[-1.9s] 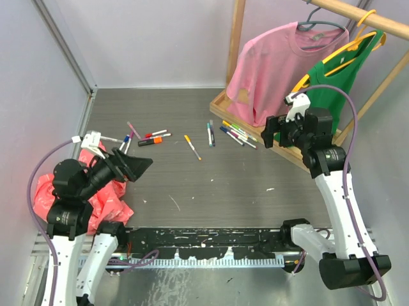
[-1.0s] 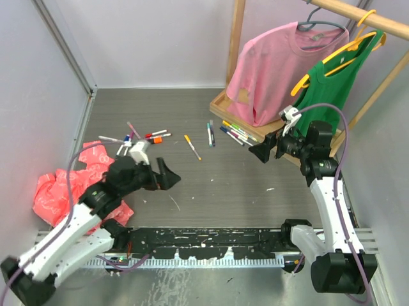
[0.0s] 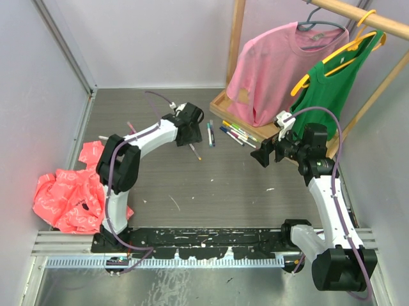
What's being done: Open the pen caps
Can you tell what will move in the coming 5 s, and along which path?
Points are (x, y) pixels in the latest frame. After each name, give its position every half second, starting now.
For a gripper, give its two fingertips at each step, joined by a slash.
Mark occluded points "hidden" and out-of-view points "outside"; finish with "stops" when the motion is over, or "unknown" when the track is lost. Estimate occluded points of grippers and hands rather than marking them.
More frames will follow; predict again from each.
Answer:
white pen with yellow end: (194, 149) (194, 149) (193, 149) (191, 151) (189, 159) (198, 168) (212, 164) (216, 165) (218, 166) (217, 165) (219, 173)
yellow pen cap: hidden hidden hidden hidden (188, 145) (195, 151) (209, 147) (214, 148) (215, 149) (213, 149) (212, 158)
robot's left gripper: (187, 144)/(198, 141) (187, 148)/(197, 146) (189, 149)/(195, 147) (191, 149)/(191, 149) (187, 153)/(188, 153) (196, 164)/(197, 164) (212, 161)/(213, 161) (217, 162)/(217, 162) (218, 163)/(219, 163) (210, 161)/(220, 164) (192, 154)/(199, 166)
robot's right gripper: (252, 153)/(267, 140) (252, 153)/(267, 140) (252, 153)/(267, 140) (249, 154)/(263, 141) (237, 163)/(245, 152) (224, 172)/(227, 161) (214, 183)/(215, 172) (212, 179)/(214, 173) (213, 178)/(213, 175) (213, 176)/(213, 175) (215, 185)/(215, 183)

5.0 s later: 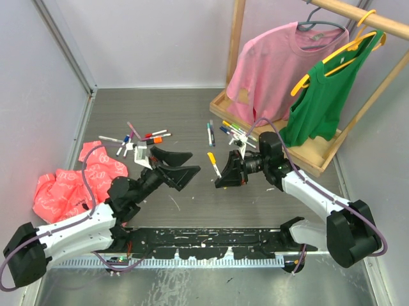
white pen with yellow end: (219, 173) (219, 175) (219, 175) (218, 175) (220, 179) (219, 177) (217, 177) (231, 172) (236, 179) (230, 188) (228, 191)
yellow pen cap: (212, 158) (212, 160) (212, 159) (210, 158) (214, 163) (213, 161) (189, 109) (171, 137) (162, 164) hidden (165, 169)
robot's left gripper: (192, 154)/(199, 166) (208, 157)/(213, 164) (216, 159)/(217, 160) (216, 158)/(216, 158) (219, 163)/(219, 164) (217, 160)/(217, 160) (200, 117)/(201, 118) (176, 123)/(177, 123) (160, 170)/(161, 169) (165, 169)/(165, 169) (164, 170)/(165, 169)
robot's right gripper: (215, 185)/(215, 183) (216, 187)/(216, 186) (216, 187)/(215, 186) (218, 187)/(215, 177) (216, 179)/(216, 172) (215, 180)/(214, 176) (213, 176)/(213, 175) (223, 172)/(223, 170) (239, 185)/(241, 184) (227, 193)/(228, 191) (227, 194)/(228, 191)

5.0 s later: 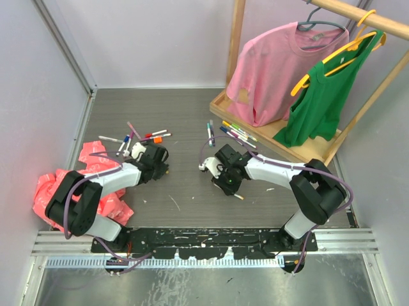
white marker with teal end: (210, 136) (210, 136) (210, 136) (210, 136) hidden (210, 136) (210, 136) (210, 136) (206, 136) (204, 140) (208, 144)
robot's left gripper: (164, 170)/(165, 169) (163, 170)/(167, 166) (162, 167)/(170, 158) (162, 179)/(172, 173) (163, 178)/(175, 173) (160, 178)/(172, 175) (155, 179)/(169, 176) (155, 180)/(169, 177) (155, 180)/(169, 177) (156, 181)/(169, 177) (164, 177)/(173, 176)
robot's right gripper: (227, 194)/(228, 191) (226, 195)/(228, 190) (225, 194)/(228, 187) (224, 189)/(227, 182) (220, 181)/(223, 174) (199, 137)/(206, 132) (208, 132)/(212, 131) (207, 136)/(210, 135) (206, 138)/(210, 137) (203, 142)/(205, 141) (209, 152)/(211, 150)

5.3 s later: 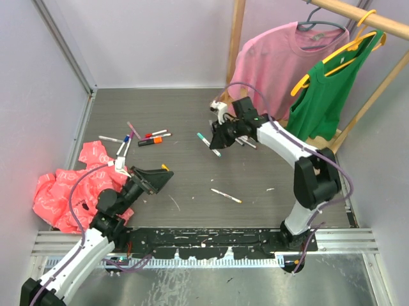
white marker with teal end: (210, 146) (211, 155) (210, 159) (208, 162) (209, 164) (210, 166) (206, 163) (210, 166) (224, 173) (232, 178) (232, 182)
teal pen cap: (200, 136) (200, 144) (201, 147) hidden hidden hidden hidden hidden hidden hidden hidden
robot's left gripper: (167, 170)/(172, 171) (178, 152)/(180, 155) (195, 149)/(199, 153) (199, 147)/(201, 149) (202, 149)/(202, 149) (205, 152)/(205, 152) (200, 146)/(201, 146) (152, 93)/(152, 94) (159, 144)/(160, 144) (162, 160)/(163, 159) (164, 166)/(164, 165)
robot's right gripper: (210, 147)/(212, 146) (213, 158)/(212, 156) (211, 162)/(211, 160) (209, 165)/(208, 163) (209, 165)/(208, 164) (206, 169)/(205, 163) (201, 166)/(201, 165) (202, 172)/(202, 170) (219, 172)/(219, 169) (230, 180)/(231, 177) (229, 183)/(230, 181)

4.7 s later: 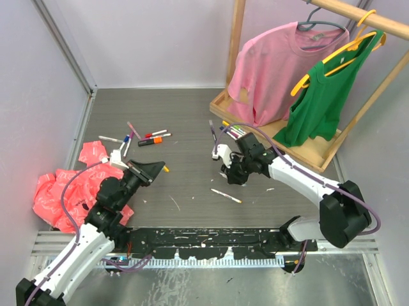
robot's left gripper: (162, 163)/(163, 163) (164, 167)/(165, 166) (165, 169)/(166, 168) (165, 169)/(166, 168) (166, 170)/(167, 169) (166, 166)/(167, 165) (170, 165)/(171, 164) (172, 164)/(173, 163) (171, 164)/(174, 162) (171, 157)/(176, 153) (163, 167)/(179, 162)
robot's right gripper: (229, 182)/(230, 179) (229, 187)/(230, 184) (228, 187)/(229, 184) (228, 187)/(229, 183) (226, 186)/(229, 179) (228, 174)/(232, 167) (230, 172)/(233, 165) (230, 172)/(234, 165) (230, 173)/(234, 164) (230, 173)/(234, 164) (222, 161)/(227, 153)

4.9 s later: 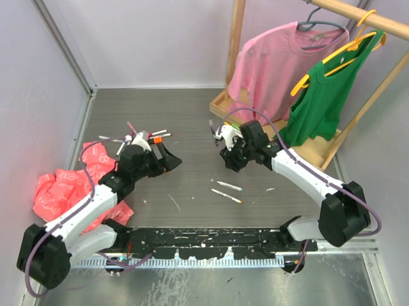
purple pen with clear cap: (213, 133) (213, 133) (214, 133) (215, 133) (215, 134) (214, 141) (211, 146) (210, 145) (210, 148) (208, 151) (209, 152)
robot's left gripper: (166, 166)/(180, 160) (155, 167)/(169, 170) (152, 169)/(166, 171) (154, 171)/(167, 172) (165, 171)/(173, 173) (172, 160)/(176, 162) (181, 153)/(188, 155) (187, 142)/(198, 134) (193, 140)/(204, 133) (198, 138)/(206, 133) (203, 137)/(204, 136)
robot's right gripper: (226, 166)/(231, 158) (207, 136)/(214, 130) (214, 134)/(218, 133) (215, 135)/(217, 134) (219, 141)/(219, 141) (217, 139)/(218, 139) (212, 149)/(212, 148) (212, 148)/(212, 148) (212, 151)/(212, 150) (210, 154)/(210, 154) (211, 154)/(211, 153)

